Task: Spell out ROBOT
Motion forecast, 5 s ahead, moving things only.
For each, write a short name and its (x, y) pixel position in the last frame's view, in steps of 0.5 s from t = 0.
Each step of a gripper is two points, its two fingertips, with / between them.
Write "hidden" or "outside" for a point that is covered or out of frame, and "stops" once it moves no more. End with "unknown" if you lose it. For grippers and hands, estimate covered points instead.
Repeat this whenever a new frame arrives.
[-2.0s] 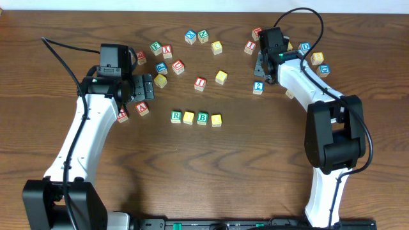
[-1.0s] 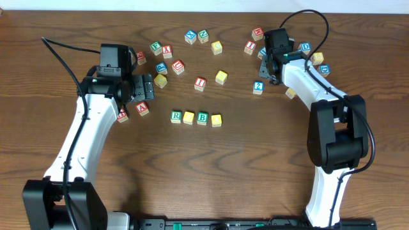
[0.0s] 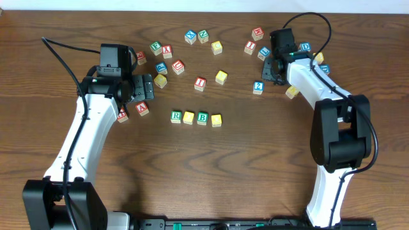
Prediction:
robot's right gripper: (271, 72)/(282, 74) (271, 74)/(280, 76) (270, 72)/(281, 74) (270, 69)/(280, 71) (272, 71)/(279, 72) (271, 71)/(277, 72) (272, 71)/(278, 72) (280, 58)/(286, 59) (261, 67)/(267, 67) (239, 90)/(245, 90) (242, 110)/(248, 110)

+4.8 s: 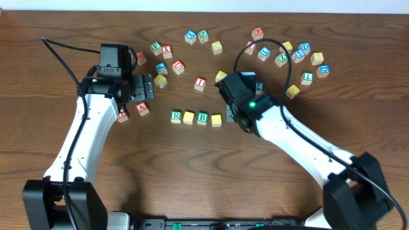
robot's right gripper: (241, 107)/(247, 107) (240, 117)/(246, 117) (236, 119)/(241, 120) (233, 121)/(238, 121) (231, 121)/(236, 121) (228, 119)/(234, 119) (227, 119)/(233, 119) stops

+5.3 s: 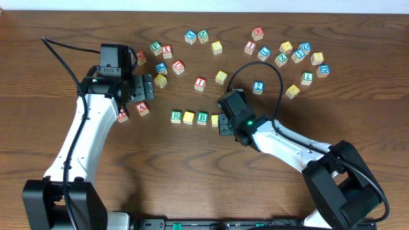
robot's right gripper: (225, 121)/(234, 120) (226, 122)/(234, 121) (227, 123)/(236, 122) (225, 119)/(234, 118) (230, 119)/(238, 118) (244, 119)/(246, 119) (242, 124)/(242, 124) (241, 122)/(241, 122) (237, 122)/(237, 122) (233, 120)/(233, 120) (231, 120)/(231, 120)

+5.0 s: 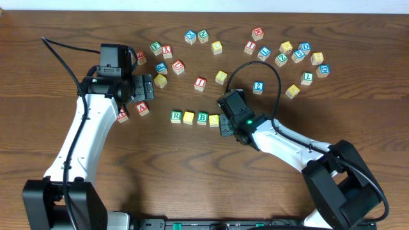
robot's right gripper: (231, 120)/(231, 120) (229, 120)/(229, 120) (228, 120)/(228, 120) (231, 121)/(231, 121) (235, 125)/(235, 125) (233, 128)/(233, 128) (226, 130)/(226, 130) (223, 133)/(223, 133) stops

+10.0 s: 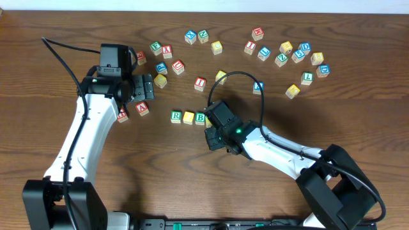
robot's right gripper: (215, 135)/(215, 135) (212, 132)/(212, 132) (212, 131)/(212, 131) (212, 130)/(212, 130) (212, 129)/(212, 129) (212, 129)/(212, 129) (212, 129)/(212, 129) (212, 128)/(212, 128) (212, 128)/(212, 128) (212, 131)/(212, 131) (212, 144)/(212, 144)

